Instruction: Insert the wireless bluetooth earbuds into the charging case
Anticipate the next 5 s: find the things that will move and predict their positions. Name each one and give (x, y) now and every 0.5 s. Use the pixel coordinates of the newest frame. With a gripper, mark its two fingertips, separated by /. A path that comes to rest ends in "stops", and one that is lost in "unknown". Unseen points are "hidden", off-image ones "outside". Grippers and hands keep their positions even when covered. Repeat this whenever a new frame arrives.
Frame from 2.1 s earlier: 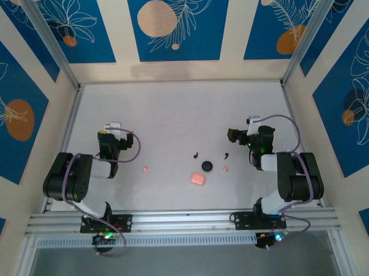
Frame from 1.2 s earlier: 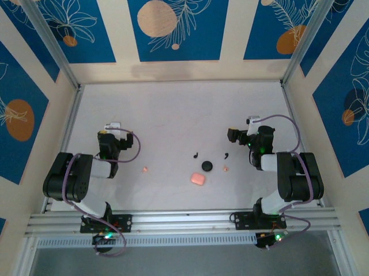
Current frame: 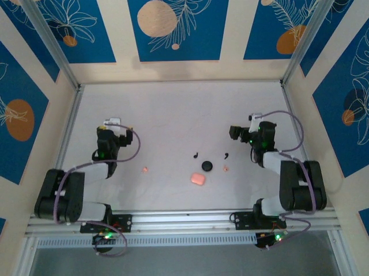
black round charging case: (207, 166) (207, 166) (207, 166) (207, 166) (208, 166) (208, 161) (203, 148) (198, 141) (195, 141) (192, 142) (191, 143)
robot's left gripper: (107, 126)/(127, 127) (130, 124)/(147, 127) (142, 145)/(157, 148) (141, 148)/(156, 151) (141, 151)/(156, 154) (144, 150)/(157, 153) (169, 145)/(176, 152) (183, 144)/(189, 154) (185, 139)/(191, 149) (187, 138)/(193, 147) (189, 140)/(193, 146)
robot's right gripper: (233, 126)/(251, 126) (226, 125)/(246, 129) (207, 155)/(223, 158) (202, 162)/(218, 163) (201, 166)/(215, 166) (204, 166)/(213, 166) (200, 142)/(208, 144) (193, 137)/(198, 139) (189, 140)/(194, 142) stops

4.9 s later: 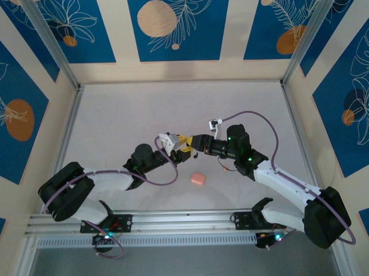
black round charging case: (191, 143) (191, 144) (190, 145) (192, 151) (191, 150) (192, 151) (193, 155) (188, 159) (187, 159) (188, 155) (189, 153)
robot's left gripper: (188, 139)/(193, 146) (191, 143)/(193, 146) (188, 145)/(189, 148) (191, 152)/(191, 155) (190, 151)/(190, 154) (188, 146)/(189, 158) (183, 151)/(185, 164) (184, 154)/(185, 164) (185, 156)/(185, 163) (186, 154)/(187, 159) (188, 152)/(189, 157)
robot's right gripper: (188, 141)/(193, 142) (189, 141)/(197, 142) (201, 146)/(205, 135) (197, 151)/(195, 139) (195, 154)/(193, 146) (195, 151)/(195, 147) (197, 157)/(197, 153) (191, 160)/(190, 156) (189, 161)/(189, 157) (196, 162)/(195, 149) (194, 159)/(192, 149)

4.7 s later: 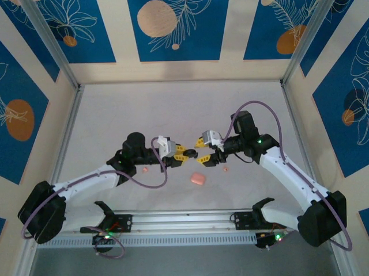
black round charging case: (189, 153) (189, 153) (190, 153) (190, 153) (189, 153) (189, 153) (189, 152) (189, 150) (188, 150) (187, 151) (181, 148)
robot's left gripper: (188, 153)/(188, 157) (189, 153)/(189, 157) (189, 153)/(189, 157) (188, 151)/(189, 162) (188, 151)/(189, 161) (188, 152)/(189, 158) (188, 152)/(189, 157) (188, 153)/(189, 158) (188, 152)/(189, 157) (186, 153)/(187, 157) (180, 150)/(182, 154)
robot's right gripper: (197, 160)/(195, 148) (193, 156)/(192, 149) (193, 156)/(192, 149) (193, 154)/(192, 150) (192, 154)/(191, 150) (192, 154)/(191, 150) (191, 155)/(189, 145) (192, 148)/(191, 139) (192, 147)/(191, 138) (196, 139)/(197, 131) (201, 131)/(208, 130)

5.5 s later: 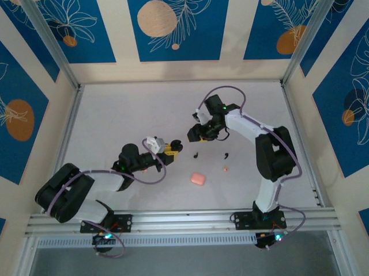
black round charging case: (176, 146) (174, 147) (172, 147) (171, 148) (170, 148) (169, 148) stops
black earbud: (196, 155) (196, 155) (196, 155) (199, 159) (201, 160) (201, 160) (200, 161) (200, 165) stops
robot's left gripper: (175, 148)/(177, 151) (173, 148)/(175, 151) (171, 149)/(173, 153) (170, 150)/(172, 153) (169, 150)/(171, 153) (167, 150)/(170, 153) stops
robot's right gripper: (189, 141)/(197, 140) (185, 148)/(193, 147) (188, 153)/(196, 151) (193, 159)/(201, 157) (196, 154)/(204, 152) (194, 158)/(201, 157) (192, 161)/(198, 159) (192, 165)/(197, 163) (191, 161)/(197, 160) (203, 159)/(211, 162) (200, 163)/(207, 166)

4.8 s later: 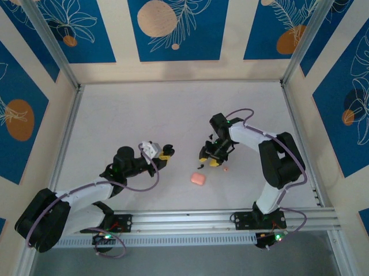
black round charging case: (168, 151) (168, 151) (168, 151) (168, 151) (168, 151) (169, 153) (174, 157) (178, 153) (177, 152) stops
black earbud: (201, 167) (200, 167) (199, 166) (198, 166) (199, 167) (199, 166) hidden (195, 158) hidden (215, 147) (213, 145)
robot's left gripper: (167, 153)/(169, 156) (167, 152)/(169, 156) (166, 152)/(169, 156) (166, 153)/(169, 156) (166, 153)/(168, 156) (168, 156)/(170, 159) (173, 159)/(175, 162) (177, 155)/(179, 158) (176, 153)/(177, 156) stops
robot's right gripper: (202, 161)/(210, 164) (196, 163)/(203, 165) (195, 159)/(202, 161) (195, 165)/(201, 166) (197, 166)/(202, 167) (198, 162)/(202, 163) (194, 149)/(197, 149) (186, 148)/(190, 147) (194, 144)/(200, 143) (209, 149)/(217, 151) (209, 149)/(217, 152)

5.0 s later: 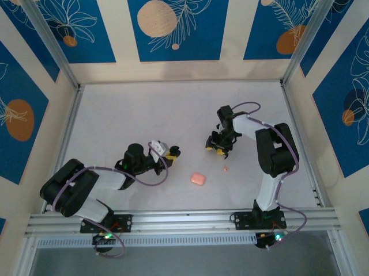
black round charging case: (175, 152) (175, 152) (174, 152) (174, 153) (174, 152) (173, 152) (173, 153) (175, 153) (180, 151) (183, 150) (185, 149)
black earbud: (213, 145) (213, 145) (213, 145) (213, 145) (213, 145) (213, 145) (213, 146) (213, 147) hidden hidden (187, 148)
robot's left gripper: (173, 154)/(175, 156) (173, 154)/(175, 157) (173, 155)/(175, 158) (173, 155)/(174, 158) (172, 154)/(174, 157) (171, 154)/(173, 157) (171, 155)/(173, 158) (172, 156)/(174, 158) (179, 153)/(180, 156) (183, 152)/(184, 155) (185, 151)/(186, 154)
robot's right gripper: (209, 149)/(217, 152) (208, 140)/(215, 143) (208, 141)/(216, 143) (208, 146)/(216, 147) (209, 141)/(216, 141) (210, 144)/(216, 144) (212, 144)/(216, 144) (210, 143)/(214, 144) (202, 140)/(206, 139) (196, 135)/(199, 134) (189, 142)/(191, 139)

